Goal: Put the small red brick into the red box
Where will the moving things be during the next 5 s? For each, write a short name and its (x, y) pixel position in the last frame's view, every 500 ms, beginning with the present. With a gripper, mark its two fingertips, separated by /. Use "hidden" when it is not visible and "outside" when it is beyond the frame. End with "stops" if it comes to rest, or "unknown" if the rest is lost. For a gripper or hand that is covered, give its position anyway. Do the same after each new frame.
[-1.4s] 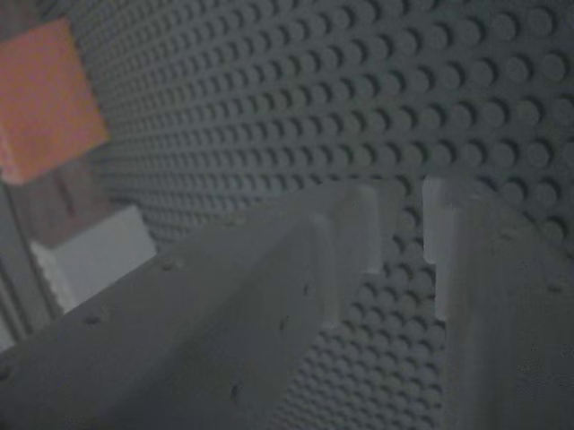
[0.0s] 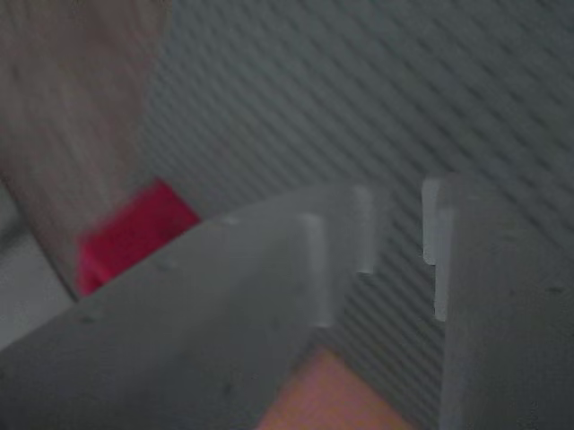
small red brick: hidden hidden hidden (336, 219) (368, 225) (380, 228) (380, 228) hidden hidden hidden hidden
robot gripper: (387, 199)/(430, 195) (335, 196)/(430, 195) (282, 194)/(430, 195) (252, 192)/(430, 195) (312, 194)/(430, 195) (335, 195)/(430, 195) (335, 195)/(430, 195) (357, 197)/(430, 195) (385, 199)/(430, 195) (391, 199)/(430, 195) (391, 199)/(430, 195)

